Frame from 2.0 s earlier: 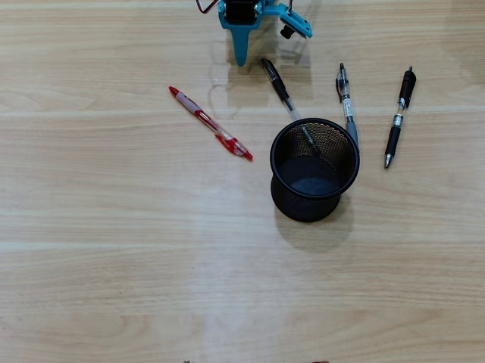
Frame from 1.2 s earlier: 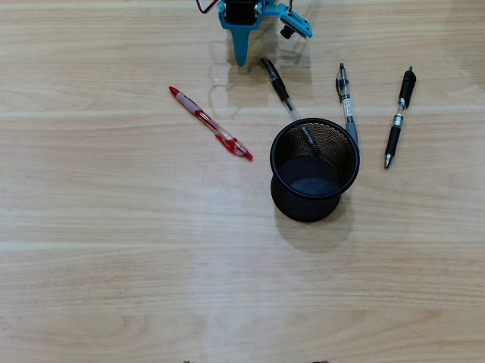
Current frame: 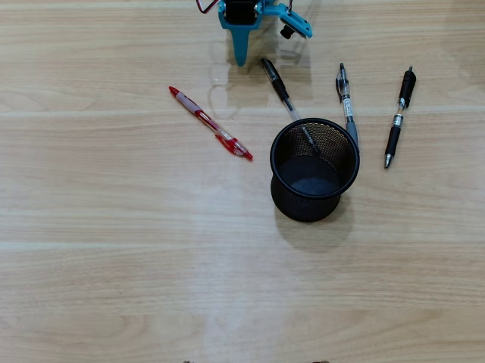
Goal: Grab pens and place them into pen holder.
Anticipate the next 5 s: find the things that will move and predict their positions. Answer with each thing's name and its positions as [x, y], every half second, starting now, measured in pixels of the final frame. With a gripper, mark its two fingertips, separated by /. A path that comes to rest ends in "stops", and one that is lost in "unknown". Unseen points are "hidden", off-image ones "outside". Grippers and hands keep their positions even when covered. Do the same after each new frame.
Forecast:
red pen: [211, 123] [211, 123] [211, 123] [211, 123] [206, 128] [175, 139] [158, 109] [158, 109] [158, 109] [156, 106] [131, 80]
gripper: [242, 66]/[242, 66] [240, 66]/[240, 66] [248, 83]/[248, 83] [221, 86]/[212, 95] [214, 96]/[203, 104] [218, 113]/[202, 125] [213, 123]/[198, 136] [196, 103]/[187, 121] [190, 105]/[183, 124] [188, 106]/[186, 112] [166, 104]/[163, 107]

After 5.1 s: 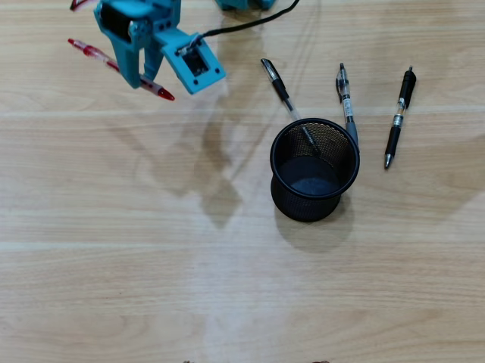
red pen: [121, 70] [256, 88] [335, 122] [339, 157] [330, 164] [327, 164] [327, 167] stops
clear pen with black cap: [291, 107] [291, 107] [291, 107] [291, 107] [291, 107] [291, 107] [291, 107] [291, 107] [291, 107] [294, 101] [270, 63]
gripper: [149, 89]/[145, 92] [284, 83]/[277, 84] [352, 120]/[345, 122] [355, 165]/[349, 167] [353, 182]/[332, 189] [277, 92]/[260, 102] [284, 61]/[271, 73] [295, 78]/[282, 88] [301, 96]/[289, 106] [294, 94]/[291, 96] [272, 59]/[269, 61]

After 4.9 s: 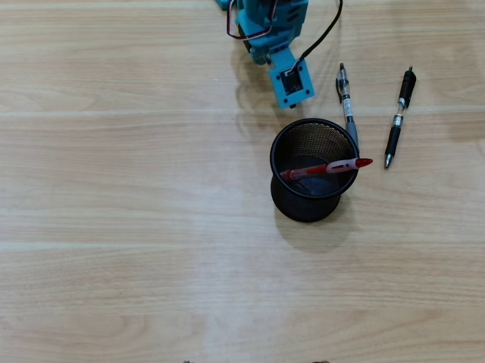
clear pen with black cap: [271, 69] [265, 45] [330, 130] [328, 155] [312, 164] stops
pen with grey grip: [349, 113] [349, 113] [349, 113] [349, 113] [349, 113] [349, 113] [349, 113] [350, 113] [351, 113] [362, 112] [397, 104]
black retractable pen: [399, 117] [399, 117] [399, 117] [399, 117] [399, 117] [399, 117] [399, 117] [399, 117] [399, 117] [413, 117] [413, 117]
gripper: [272, 59]/[269, 61] [265, 53]/[260, 54] [329, 139]/[323, 141] [329, 160]/[324, 161] [331, 152]/[315, 157] [324, 34]/[312, 42] [368, 73]/[355, 81] [365, 95]/[344, 107] [360, 102]/[339, 114] [358, 102]/[355, 104] [385, 101]/[381, 104]

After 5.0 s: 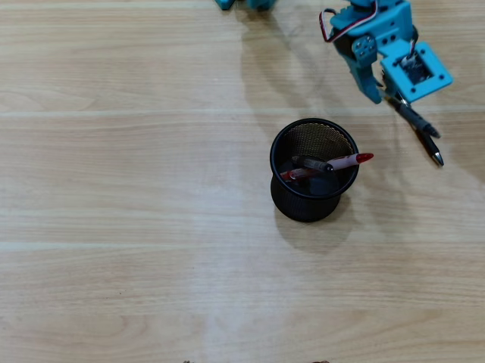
red pen: [327, 166] [327, 166] [327, 166] [326, 176] stops
clear pen with black cap: [312, 164] [312, 164] [311, 165] [298, 176] [290, 172] stops
pen with grey grip: [397, 104] [360, 118] [342, 166] [314, 185] [300, 175] stops
black retractable pen: [413, 117] [413, 117] [413, 117] [413, 117] [413, 117] [413, 117] [413, 117] [415, 116] [425, 113] [435, 114] [305, 171]
gripper: [385, 101]/[381, 104] [356, 118]/[350, 120] [339, 162]/[334, 163] [337, 165]/[325, 169] [385, 134]/[376, 141] [407, 66]/[394, 78] [433, 98]/[419, 111] [428, 107]/[415, 120] [423, 113]/[419, 116] [458, 122]/[454, 125] [307, 170]/[300, 171]

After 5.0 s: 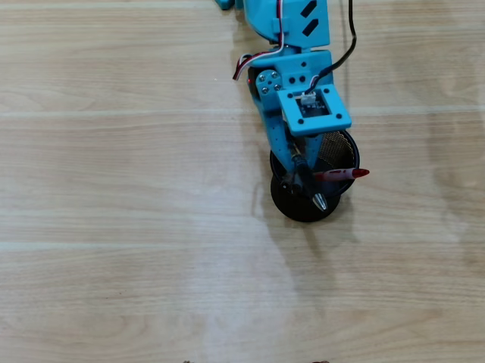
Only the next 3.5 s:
black retractable pen: [305, 171] [333, 171] [330, 177] [323, 179] [314, 177] stops
gripper: [307, 170]/[300, 171] [336, 175]/[329, 177] [334, 185]/[327, 186] [335, 186]/[319, 190] [320, 116]/[315, 122] [284, 80]/[285, 87] [252, 67]/[251, 73] [247, 67]/[245, 73]

